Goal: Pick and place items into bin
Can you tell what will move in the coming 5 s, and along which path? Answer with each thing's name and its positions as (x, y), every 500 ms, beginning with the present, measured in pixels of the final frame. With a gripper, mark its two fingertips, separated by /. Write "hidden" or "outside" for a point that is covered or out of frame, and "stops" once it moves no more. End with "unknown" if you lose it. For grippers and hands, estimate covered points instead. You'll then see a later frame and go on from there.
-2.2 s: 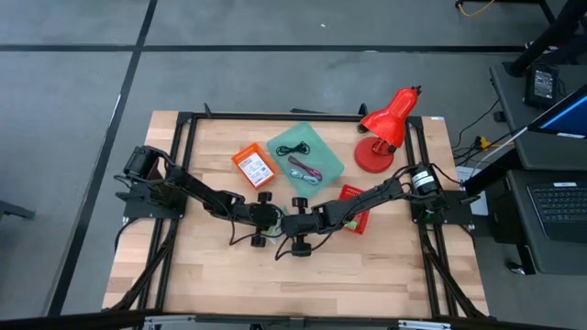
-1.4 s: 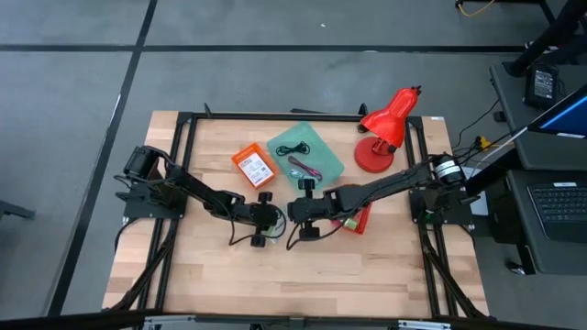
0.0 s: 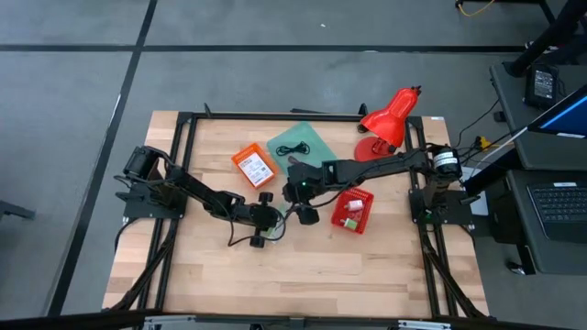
green and white packaged item: (274, 228) (274, 228) (274, 228) (275, 228) (276, 228) (277, 226) (280, 219) (272, 204) (265, 188) (257, 170) (257, 162)
robot's left gripper: (279, 225)/(279, 225) (279, 226)/(279, 226) (279, 225)/(279, 226) (279, 225)/(279, 225) (279, 225)/(279, 225) (276, 223)/(276, 224) (262, 211)/(262, 211) (253, 207)/(253, 207) (246, 202)/(246, 202) (240, 207)/(240, 207) (239, 210)/(239, 210)
robot's right gripper: (287, 211)/(283, 195) (286, 214)/(282, 200) (285, 215)/(280, 201) (285, 220)/(280, 207) (285, 221)/(280, 213) (287, 220)/(287, 219) (287, 214)/(287, 213) (286, 209)/(286, 209) (276, 195)/(276, 194) (268, 171)/(268, 171) (270, 166)/(270, 166)

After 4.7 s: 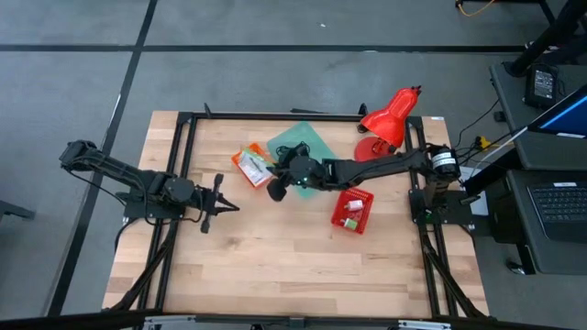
robot's left gripper: (239, 210)/(239, 210) (239, 210)/(239, 210) (240, 209)/(240, 210) (239, 210)/(239, 210) (239, 210)/(239, 210) (239, 210)/(239, 210) (239, 210)/(239, 210) (239, 208)/(239, 208) (235, 203)/(235, 203) (226, 205)/(226, 205) (229, 203)/(229, 203)
robot's right gripper: (268, 167)/(269, 167) (269, 168)/(269, 168) (264, 168)/(264, 168) (260, 170)/(260, 170) (258, 170)/(261, 167) (258, 168)/(263, 164) (263, 162)/(266, 159) (257, 168)/(259, 164) (254, 196)/(254, 196) (258, 211)/(258, 211) (268, 216)/(268, 216)

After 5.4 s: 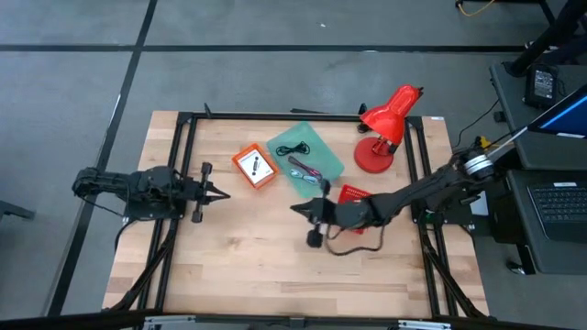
robot's left gripper: (230, 198)/(230, 198) (232, 179)/(232, 179) (232, 170)/(232, 170) (230, 161)/(230, 162) stops
robot's right gripper: (291, 207)/(291, 207) (315, 198)/(315, 198) (317, 198)/(317, 198) (343, 187)/(343, 187) (352, 198)/(352, 198) (352, 198)/(352, 198) (352, 199)/(352, 199) (363, 211)/(363, 211) (371, 214)/(371, 214) stops

